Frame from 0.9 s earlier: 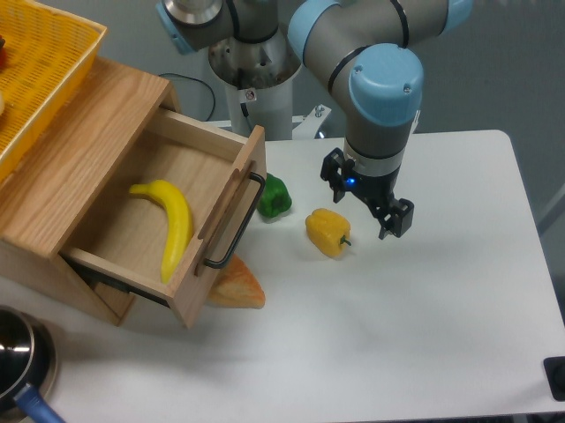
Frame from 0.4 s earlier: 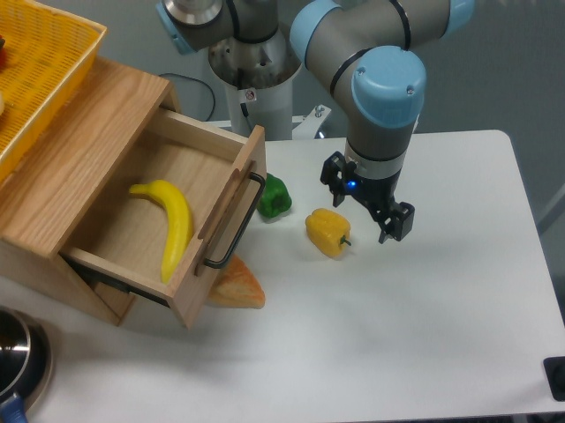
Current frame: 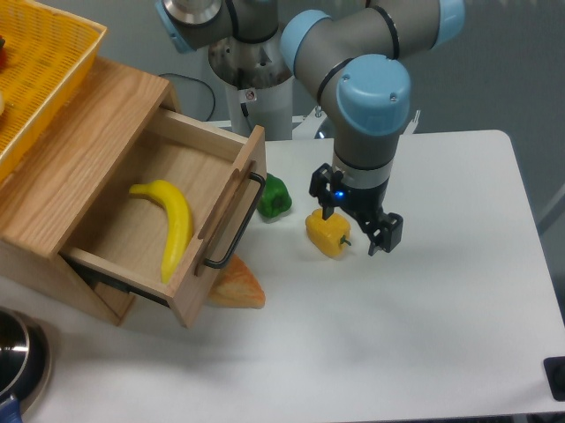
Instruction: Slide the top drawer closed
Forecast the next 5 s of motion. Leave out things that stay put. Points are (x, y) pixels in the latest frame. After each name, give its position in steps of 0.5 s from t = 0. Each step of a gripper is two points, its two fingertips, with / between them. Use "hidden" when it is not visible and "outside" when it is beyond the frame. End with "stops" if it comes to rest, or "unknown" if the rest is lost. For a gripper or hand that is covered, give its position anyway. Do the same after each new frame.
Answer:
wooden top drawer with black handle: (171, 213) (171, 213) (171, 213) (171, 213) (171, 213) (171, 213) (167, 212) (161, 209) (146, 203) (130, 197) (117, 191)
yellow banana: (173, 220) (173, 220) (173, 220) (173, 220) (173, 220) (173, 220) (169, 219) (163, 217) (149, 211) (133, 205) (122, 201)
gripper: (373, 250)/(329, 218) (363, 260)/(316, 231) (331, 246)/(306, 233) (299, 243)/(299, 243) (292, 228)/(292, 228) (263, 220)/(263, 220) (258, 220)/(258, 220) (246, 217)/(246, 217) (231, 213)/(231, 213) (213, 206)/(213, 206) (199, 206)/(199, 206)

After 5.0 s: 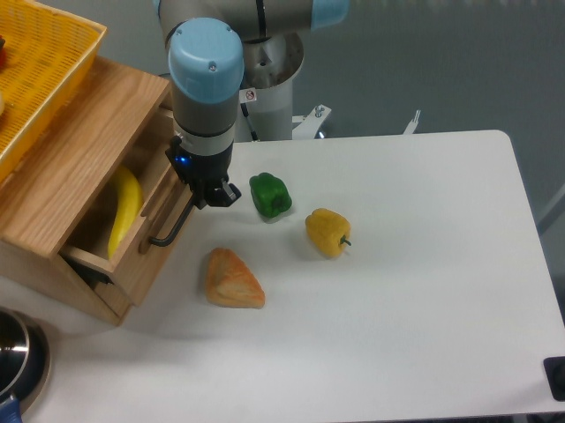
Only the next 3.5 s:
wooden top drawer with black handle: (117, 191) (103, 186) (89, 180) (78, 176) (70, 173) stops
yellow banana: (122, 201) (108, 195) hidden hidden hidden hidden hidden hidden
gripper: (199, 206)/(199, 206) (182, 202)/(182, 202) (168, 201)/(168, 201) (156, 199)/(156, 199) (146, 198)/(146, 198) (147, 200)/(146, 198) (204, 223)/(166, 192) (325, 221)/(279, 193)

